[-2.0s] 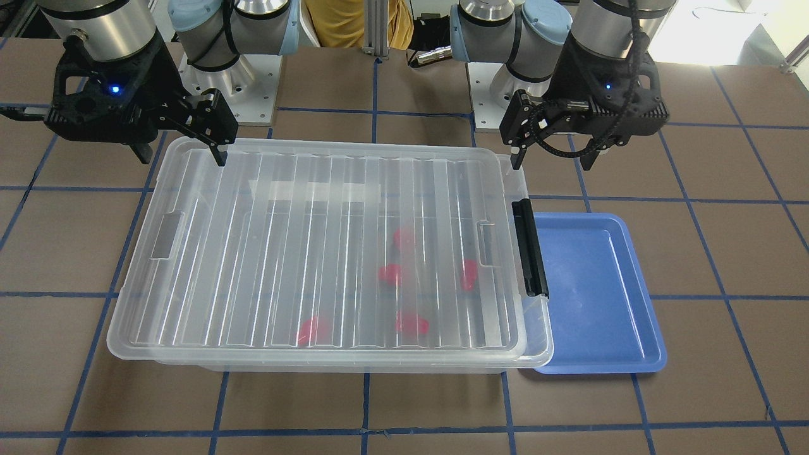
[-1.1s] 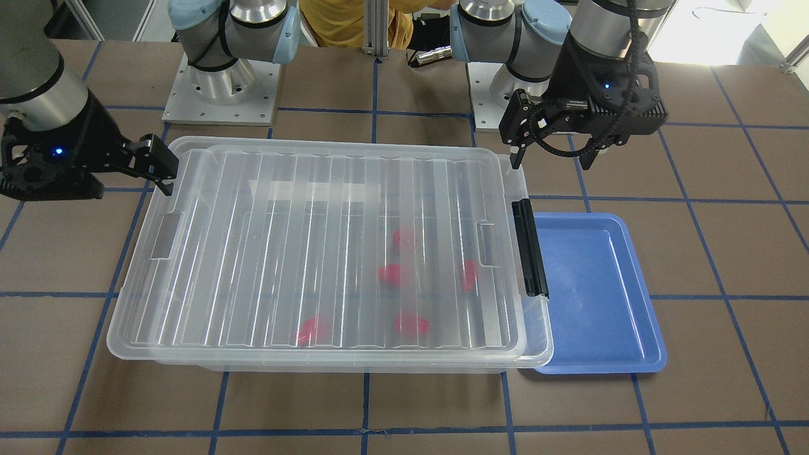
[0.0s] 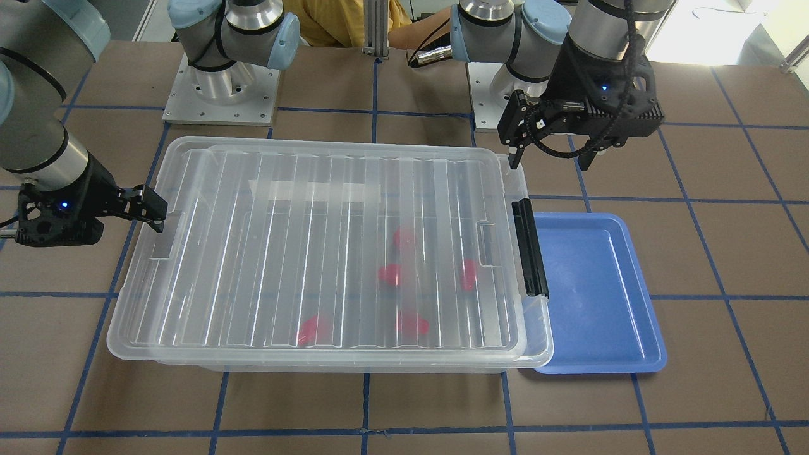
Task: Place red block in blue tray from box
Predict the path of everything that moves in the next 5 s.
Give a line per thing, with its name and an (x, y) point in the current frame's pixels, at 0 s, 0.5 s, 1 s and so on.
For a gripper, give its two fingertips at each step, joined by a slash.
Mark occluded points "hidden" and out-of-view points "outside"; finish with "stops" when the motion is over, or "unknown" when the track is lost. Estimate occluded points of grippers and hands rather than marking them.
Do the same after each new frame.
clear plastic box lid: (324, 249) (317, 249) (307, 249) (292, 249) (276, 248) (261, 248) (251, 247) (241, 246) (230, 246) (222, 245) (220, 245)
robot's left gripper: (578, 167)/(515, 166) (577, 166)/(514, 164) (577, 166)/(513, 165) (576, 164)/(513, 163) (568, 171)/(506, 169) (560, 174)/(498, 171) (557, 173)/(495, 169) (565, 178)/(505, 166) (555, 184)/(498, 164) (547, 195)/(496, 166) (531, 212)/(501, 170)
robot's right gripper: (159, 227)/(104, 230) (155, 231)/(100, 234) (142, 232)/(87, 233) (128, 233)/(73, 234) (106, 233)/(50, 234) (97, 231)/(41, 233) (89, 230)/(32, 232) (77, 228)/(20, 229) (67, 225)/(9, 227) (54, 224)/outside (50, 224)/outside

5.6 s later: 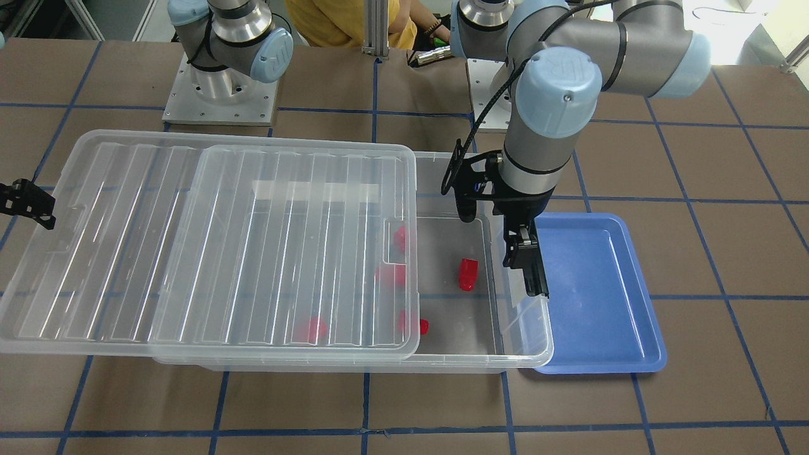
robot's left gripper: (510, 262)/(499, 215) (496, 295)/(488, 248) (485, 297)/(479, 252) (472, 290)/(469, 246) (470, 290)/(467, 247) (469, 289)/(466, 247) (468, 289)/(465, 248) (467, 291)/(464, 250) (466, 291)/(463, 259) stops
robot's right gripper: (49, 224)/outside (37, 222)/outside (31, 222)/outside (28, 222)/outside (22, 220)/outside (18, 216)/outside (18, 215)/outside (17, 215)/outside (22, 213)/outside stops

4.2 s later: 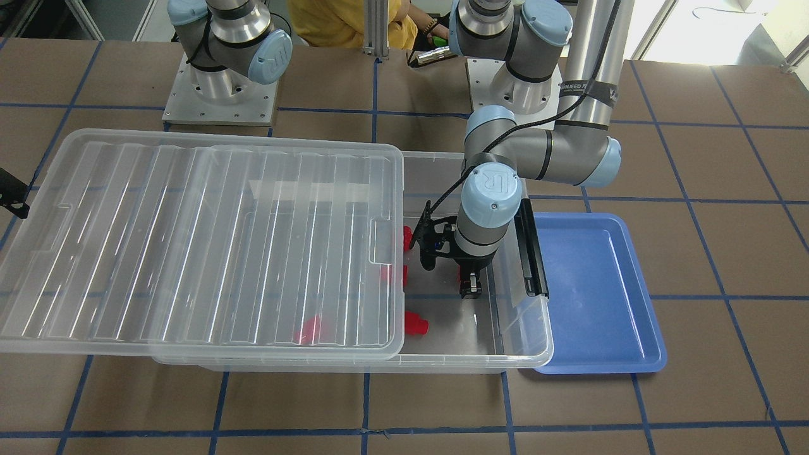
clear plastic box lid: (206, 244) (206, 244) (206, 244) (206, 244) (206, 244) (206, 244) (206, 244) (206, 244) (214, 245) (231, 247) (249, 249)
red block: (469, 274) (469, 275) (501, 268) (553, 255) (601, 244) (590, 261) (579, 278) stops
robot's left gripper: (465, 289)/(463, 263) (467, 294)/(464, 267) (474, 285)/(470, 256) (514, 263)/(507, 232) (608, 264)/(598, 233) (605, 277)/(596, 243) (601, 284)/(592, 245) (618, 261)/(595, 217) (568, 224)/(516, 186) (569, 172)/(505, 158) (573, 132)/(512, 133)
robot's right gripper: (23, 213)/outside (23, 213)/outside (26, 213)/outside (30, 212)/outside (77, 183)/(10, 186) (95, 179)/(26, 185) (22, 191)/outside (17, 201)/outside (31, 205)/outside (48, 210)/outside (68, 218)/(13, 218)

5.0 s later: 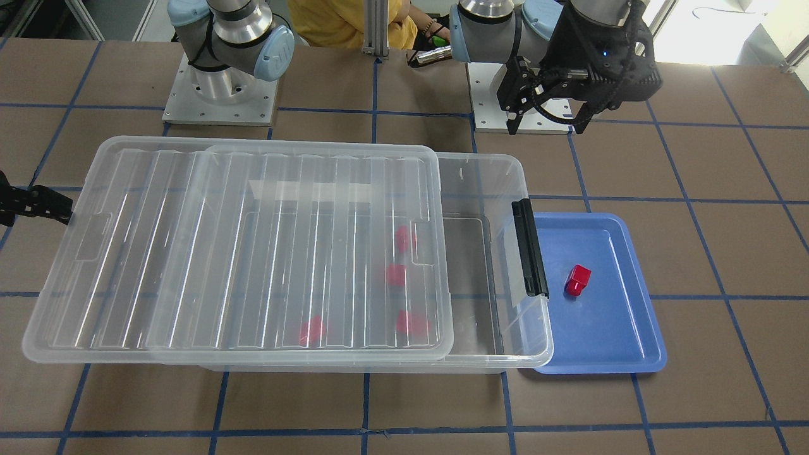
clear plastic box lid: (250, 249) (270, 250) (289, 250) (307, 251) (325, 251) (334, 252) stops
robot's left gripper: (574, 132)/(513, 133) (581, 146)/(520, 149) (586, 170)/(525, 174) stops
robot's right gripper: (71, 219)/(15, 219) (94, 223)/(39, 223) (107, 225)/(53, 226) (127, 230)/(75, 232) (147, 232)/(94, 236) (119, 234)/(59, 237) (132, 193)/(61, 197) (223, 154)/(158, 155) (220, 169)/(155, 172) (208, 164)/(143, 165) (206, 160)/(141, 161)

